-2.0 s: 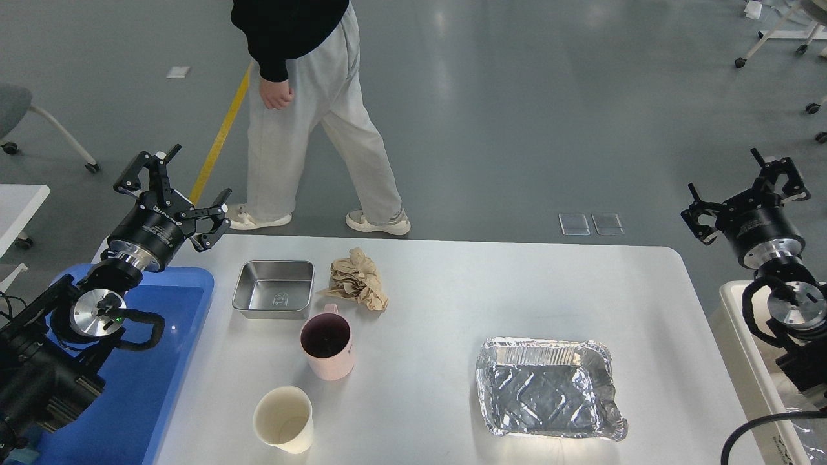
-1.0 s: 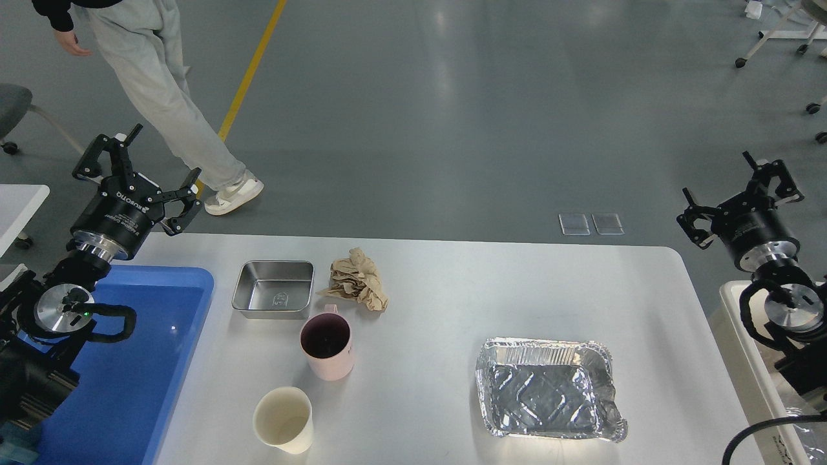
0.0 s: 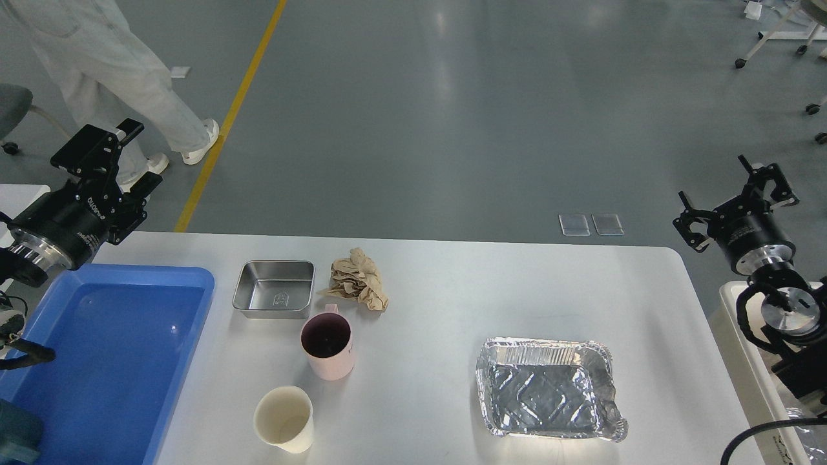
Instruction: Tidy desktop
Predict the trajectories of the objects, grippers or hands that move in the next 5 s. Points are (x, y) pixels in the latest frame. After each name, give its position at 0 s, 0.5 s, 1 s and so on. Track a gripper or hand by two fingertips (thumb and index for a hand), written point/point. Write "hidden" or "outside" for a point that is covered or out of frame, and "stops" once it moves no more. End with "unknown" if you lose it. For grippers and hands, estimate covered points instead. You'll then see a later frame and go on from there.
pink mug: (328, 345) (328, 345) (328, 345) (328, 345) (328, 345) (328, 345) (328, 345) (328, 345) (328, 345) (333, 351) (331, 361)
passerby's hand: outside outside (68, 27)/(75, 36) (83, 54)/(93, 64) (50, 63)/(58, 72) (79, 62)/(90, 70) outside (4, 57)/(6, 66) outside outside outside
robot's left gripper: (139, 121)/(155, 170) (151, 164)/(141, 208) (97, 245)/(51, 276) (82, 255)/(28, 278) (152, 271)/(106, 292) (257, 309)/(220, 327) (298, 311)/(262, 325) (307, 325)/(266, 330) (330, 328)/(296, 327) (315, 345)/(314, 344) (309, 354)/(309, 354)
robot's right gripper: (737, 154)/(683, 187) (730, 165)/(677, 197) (708, 170)/(657, 201) (703, 168)/(653, 200) (699, 171)/(649, 202) (692, 174)/(643, 205) (681, 178)/(633, 210) (674, 186)/(627, 218) (669, 191)/(623, 222) stops

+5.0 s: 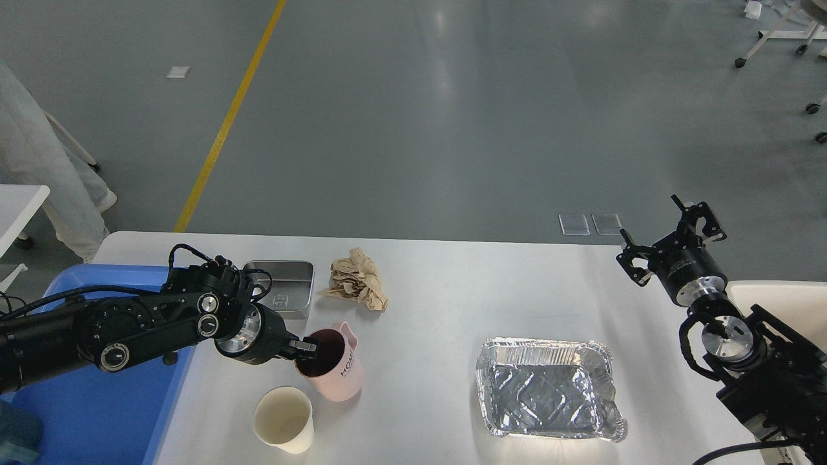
pink mug: (331, 362) (267, 347) (185, 333) (103, 320) (79, 361) (70, 397) (74, 407) (96, 416) (94, 421) stops
robot's left gripper: (309, 354)/(309, 354) (264, 337)/(264, 337) (162, 277)/(162, 277) (74, 313)/(74, 313) (42, 364)/(42, 364) (41, 391)/(41, 391) (45, 399)/(45, 399) (69, 414)/(67, 414) (88, 406)/(45, 407) (103, 387)/(47, 392) (111, 313)/(60, 331)

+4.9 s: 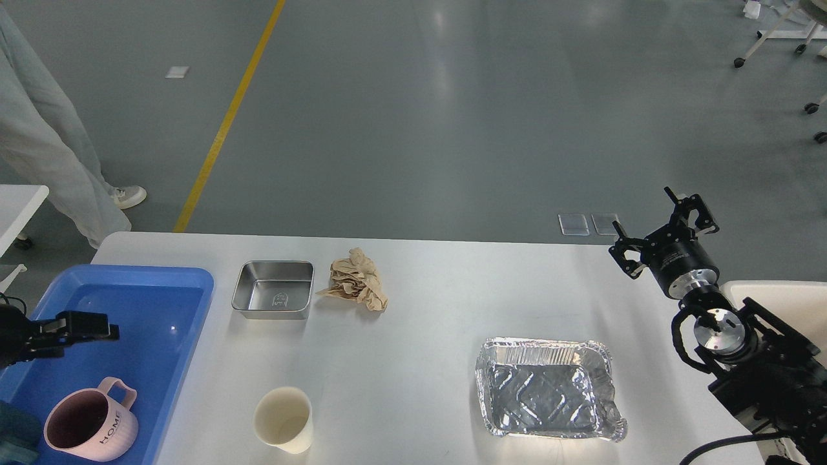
robot's left gripper: (117, 334)/(65, 349) (77, 239)/(32, 268) outside outside (29, 179)/outside (166, 241)/(128, 260) (226, 261)/(192, 274) (233, 279)/(216, 286) (240, 288)/(224, 294) (241, 302)/(241, 302) (254, 304)/(254, 304)
robot's right gripper: (662, 186)/(616, 217) (658, 182)/(612, 213) (655, 182)/(609, 213) (645, 183)/(599, 214) (641, 185)/(597, 217) (644, 191)/(600, 223) (653, 203)/(610, 234) (657, 203)/(614, 235) (662, 202)/(618, 234) (668, 201)/(624, 233) (668, 199)/(624, 231)

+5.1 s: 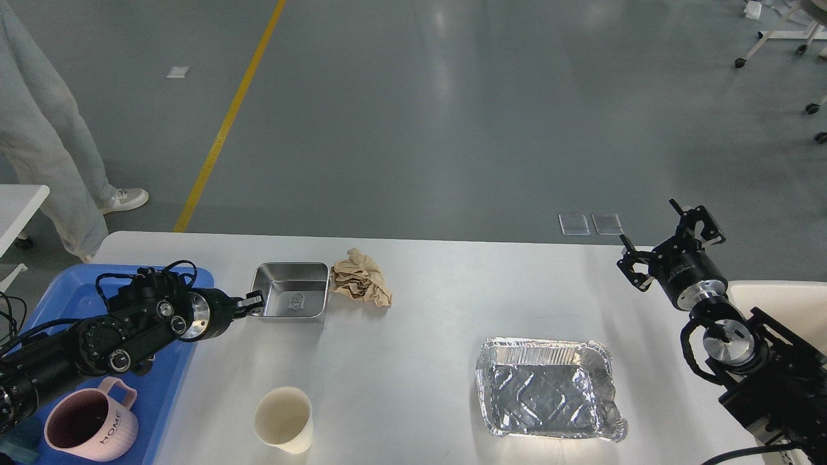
small steel container: (291, 291) (234, 269) (66, 178) hidden (3, 196) (60, 250) (91, 305) (122, 311) (139, 312) stops
robot's left gripper: (254, 305)/(254, 305) (201, 281)/(200, 281) (18, 203)/(18, 204) outside outside (17, 274)/(17, 274) (43, 343)/(43, 343) (89, 334)/(86, 336) (106, 311)/(75, 333) (132, 268)/(101, 305) (97, 153)/(103, 200)

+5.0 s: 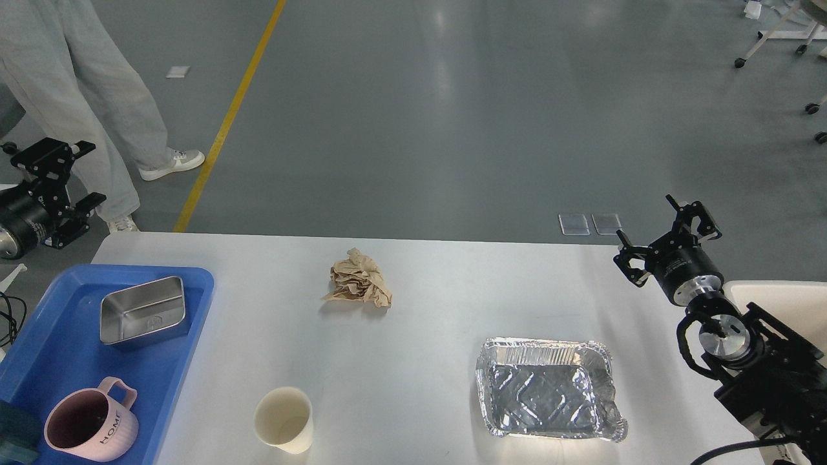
robot's left gripper: (94, 149)/(102, 197) (109, 95)/(144, 144) (152, 71)/(205, 117) (194, 137)/(232, 181) (224, 153)/(257, 200) (185, 179)/(222, 226) (153, 177)/(194, 225) (152, 177)/(193, 224) (156, 174)/(197, 221) (159, 173)/(201, 219) (165, 176)/(206, 222)
robot's right gripper: (664, 195)/(620, 227) (669, 182)/(625, 215) (672, 173)/(629, 210) (703, 152)/(659, 192) (656, 154)/(626, 200) (628, 177)/(619, 225) (653, 164)/(641, 213) (642, 200)/(653, 242) (721, 265)/(763, 285) outside (793, 260)/outside

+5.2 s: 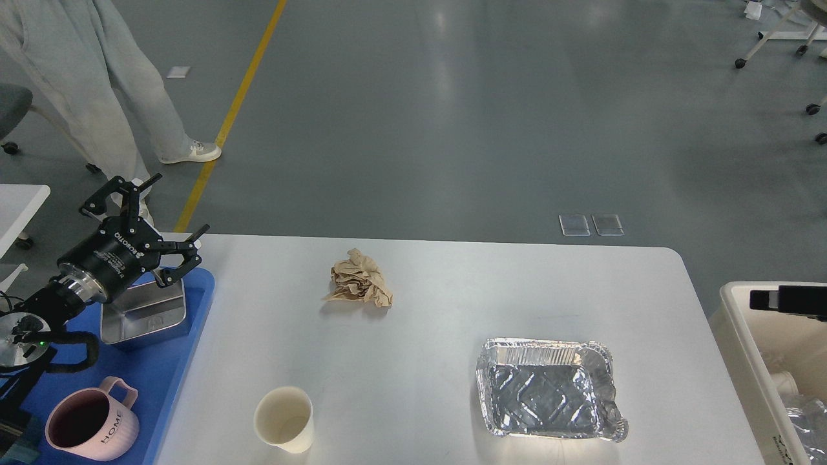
aluminium foil tray: (549, 389) (549, 389) (549, 389) (549, 389) (546, 390) (540, 391) (540, 387) (547, 374) (551, 362) (541, 355) (530, 353)
robot's left gripper: (167, 179)/(209, 224) (175, 187)/(215, 232) (174, 189)/(213, 234) (174, 190)/(213, 235) (173, 189)/(213, 234) (173, 189)/(213, 234) (170, 187)/(211, 232) (124, 166)/(165, 210) (178, 207)/(184, 250) (157, 256)/(134, 289) (124, 268)/(84, 290)
robot's right gripper: (740, 298)/(792, 305) (657, 339)/(702, 343) (620, 355)/(661, 358) (583, 363)/(620, 365) (583, 372)/(599, 372) (585, 371)/(585, 371) (576, 367)/(576, 367) (586, 346)/(586, 346) (587, 338)/(587, 338) (574, 327)/(574, 327) (564, 323)/(564, 323)

